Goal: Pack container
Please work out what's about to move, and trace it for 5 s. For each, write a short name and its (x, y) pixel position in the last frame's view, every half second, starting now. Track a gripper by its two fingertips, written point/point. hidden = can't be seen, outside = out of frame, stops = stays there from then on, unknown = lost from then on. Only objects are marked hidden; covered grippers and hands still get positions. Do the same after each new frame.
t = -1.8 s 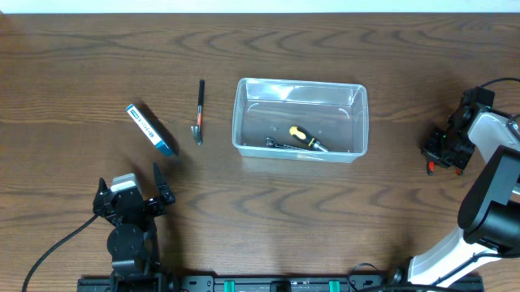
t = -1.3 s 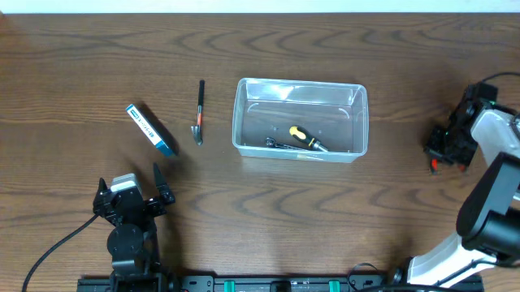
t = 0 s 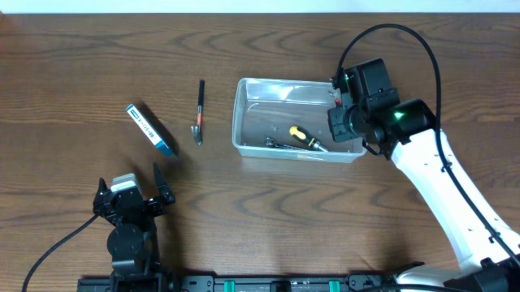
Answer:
red-handled pliers: (344, 99) hidden hidden (323, 133) stops
robot's left gripper: (110, 177)/(154, 165) (110, 177)/(154, 165) (110, 177)/(154, 165) (110, 177)/(154, 165) (110, 177)/(154, 165) (110, 177)/(154, 165) (110, 177)/(154, 165) (133, 176)/(173, 169) (128, 144)/(172, 136) (163, 110)/(200, 103) (181, 108)/(219, 109)
robot's right gripper: (339, 118)/(340, 117) (320, 129)/(321, 129) (311, 138)/(322, 134) (305, 115)/(326, 108) (382, 64)/(427, 65) (420, 63)/(464, 74) stops

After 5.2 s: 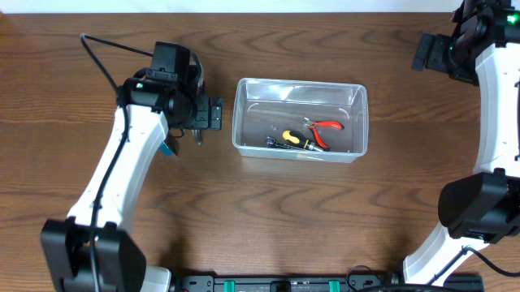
small black-handled hammer: (199, 113) (199, 113) (199, 113) (199, 113) (199, 113) (198, 112) (201, 95) (208, 67) (248, 62) (306, 102) (308, 121)
robot's left gripper: (181, 112)/(219, 114) (183, 127)/(220, 129) (188, 134)/(219, 136) (194, 135)/(216, 137) (200, 136)/(210, 136) (204, 135)/(204, 135) (200, 133)/(200, 133) (189, 92)/(190, 93) (246, 101)/(247, 101) (282, 132)/(283, 133) (285, 140)/(285, 141)

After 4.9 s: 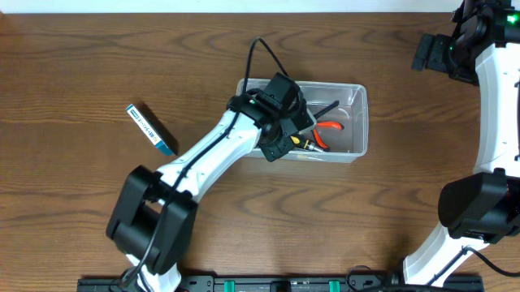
small black-handled hammer: (310, 120) (304, 125) (295, 129) (290, 127) stops
blue and white box: (151, 129) (151, 129) (151, 129) (151, 129) (151, 129) (151, 129) (154, 128) (146, 110) (154, 58) (258, 79) (285, 121)
robot's left gripper: (284, 140)/(285, 141) (281, 137)/(282, 140) (277, 114)/(288, 132) (172, 57)/(217, 72) (111, 113)/(154, 105) (140, 143)/(175, 131) (166, 138)/(171, 136) (158, 130)/(161, 128) (174, 70)/(178, 69) (268, 97)/(272, 99) (284, 131)/(287, 133)

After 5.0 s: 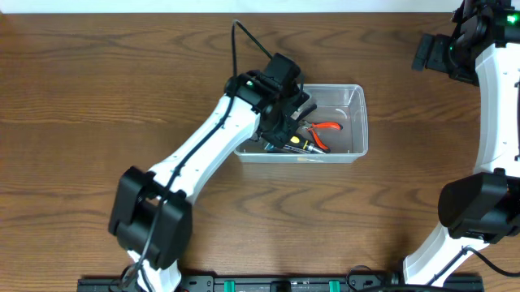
robot's left gripper: (284, 131)/(287, 133) (276, 131)/(280, 135) (268, 124)/(274, 130) (272, 127)/(278, 134) (285, 107)/(299, 121) (141, 52)/(190, 52) (96, 63)/(145, 54) stops
robot's right gripper: (419, 62)/(463, 74) (419, 62)/(463, 74) (419, 62)/(463, 74) (419, 62)/(463, 74) (419, 62)/(463, 74) (419, 62)/(463, 74) (419, 62)/(463, 74) (419, 62)/(463, 74) (395, 58)/(457, 57) (439, 106)/(509, 103) (391, 145)/(439, 145)

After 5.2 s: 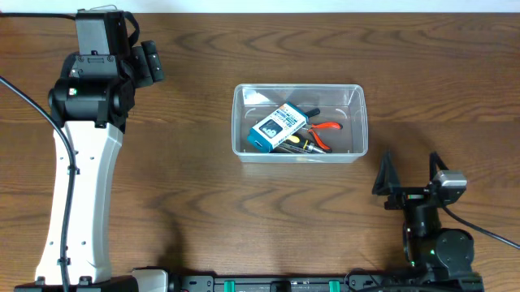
robot's left gripper: (96, 63)/(145, 54) (96, 63)/(145, 54) (96, 63)/(145, 54) (96, 63)/(145, 54) (96, 63)/(145, 54) (96, 63)/(145, 54) (27, 88)/(94, 69) (33, 201)/(96, 180) (102, 176)/(142, 156) (111, 181)/(149, 162) (116, 183)/(152, 165)
robot's right gripper: (385, 153)/(429, 153) (363, 163)/(405, 157) (356, 170)/(398, 158) (360, 168)/(403, 158) stops

